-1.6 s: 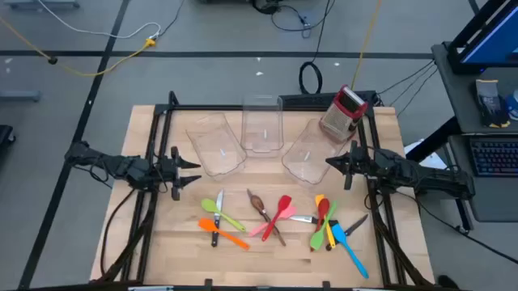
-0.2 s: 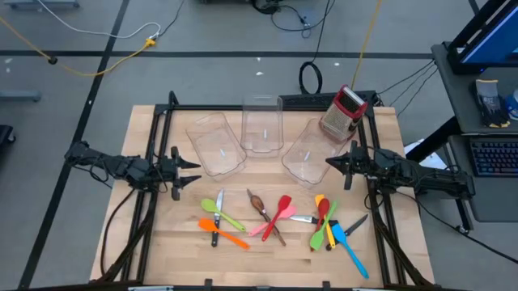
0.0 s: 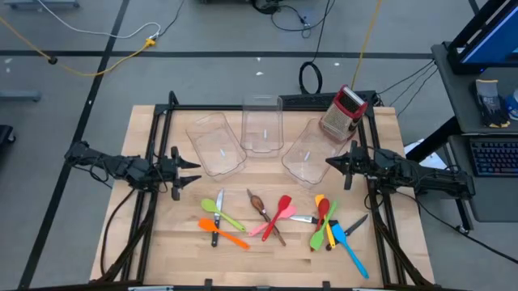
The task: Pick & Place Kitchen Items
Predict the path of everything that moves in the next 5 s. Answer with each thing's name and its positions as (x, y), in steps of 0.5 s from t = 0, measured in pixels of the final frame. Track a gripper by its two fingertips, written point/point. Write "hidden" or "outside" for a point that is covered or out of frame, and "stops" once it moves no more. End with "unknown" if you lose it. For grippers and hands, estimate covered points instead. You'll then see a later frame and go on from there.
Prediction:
robot's left gripper: (202, 167)/(202, 177) (202, 167)/(202, 177) (202, 167)/(202, 177) (201, 164)/(202, 173) (200, 161)/(199, 164) (210, 182)/(211, 186) (216, 233)/(221, 235) (216, 246)/(223, 246) (214, 249)/(223, 249) (225, 237)/(233, 243) (230, 228)/(235, 240)

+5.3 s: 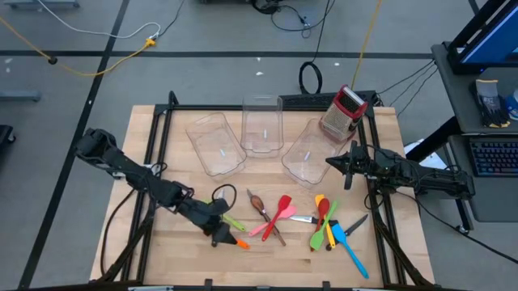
robot's left gripper: (230, 240)/(237, 245) (239, 231)/(248, 225) (230, 249)/(247, 242) (231, 245)/(248, 238) (224, 242)/(241, 235) (221, 241)/(238, 235) (222, 242)/(238, 235) (223, 244)/(240, 238) (224, 244)/(241, 239) (226, 243)/(243, 239) (225, 243)/(238, 238)

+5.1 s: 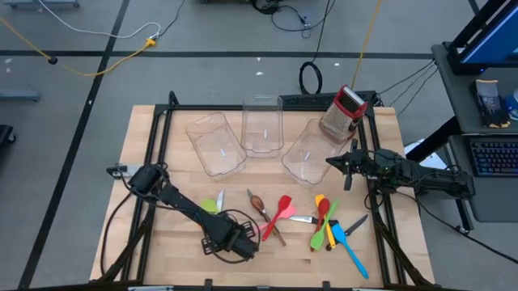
orange spatula: (224, 232) (226, 231) (228, 231) (235, 232) (250, 228) (293, 216) (314, 212) (330, 210) (338, 204) (317, 178) (308, 162)
robot's left gripper: (226, 243)/(237, 238) (229, 241)/(232, 239) (229, 240)/(230, 239) (235, 240)/(236, 240) (248, 237)/(249, 236) (293, 228)/(294, 228) (327, 219)/(328, 220) (339, 229)/(339, 230) (337, 214)/(337, 215) (314, 188)/(315, 188) (300, 155)/(300, 155)

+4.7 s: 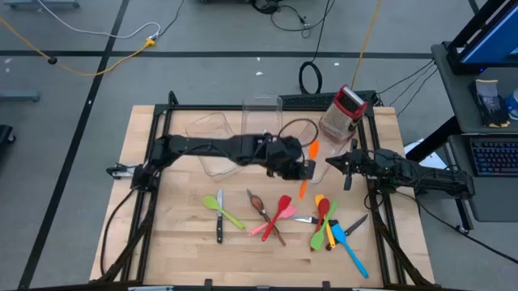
orange spatula: (308, 168) (308, 158) (308, 148) (308, 138) (312, 141) (312, 145) (307, 138) (284, 122) (262, 118) (263, 124) (265, 130)
robot's left gripper: (307, 175)/(307, 175) (298, 147)/(298, 147) (302, 148)/(302, 148) (306, 148)/(306, 148) (307, 151)/(307, 151) (307, 155)/(307, 155) (306, 149)/(306, 149) (267, 121)/(267, 121) (257, 125)/(258, 125) (258, 131)/(260, 131) (257, 123)/(263, 124)

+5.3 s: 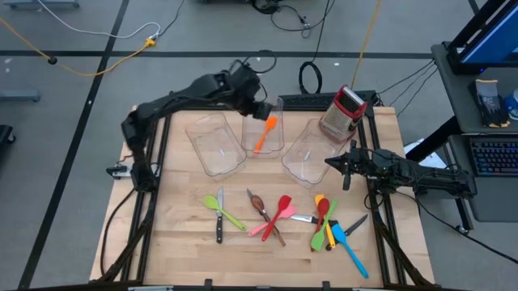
robot's left gripper: (259, 114)/(266, 116) (269, 157)/(275, 162) (281, 196)/(287, 201) (281, 208)/(287, 213) (276, 213)/(281, 218) (275, 213)/(281, 219) (274, 210)/(282, 217) (272, 209)/(281, 217) (274, 210)/(280, 217) (277, 212)/(278, 214) (279, 211)/(280, 212)

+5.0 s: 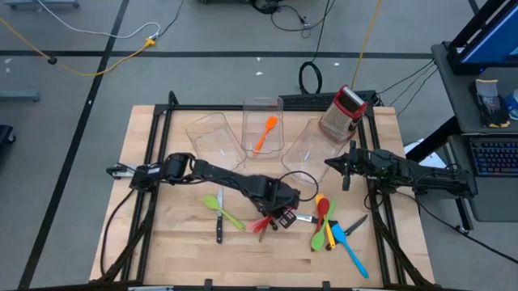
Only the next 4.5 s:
red spatula: (274, 215) (277, 213) (280, 206) (273, 172) (284, 155) (309, 140) (307, 144) (287, 136) (264, 114) (264, 124)
robot's left gripper: (279, 211)/(280, 212) (281, 211)/(282, 212) (283, 202)/(285, 203) (276, 166)/(277, 166) (287, 153)/(289, 153) (313, 139)/(312, 141) (311, 136)/(311, 137) (289, 130)/(289, 130) (265, 108)/(266, 108) (264, 120)/(265, 120)

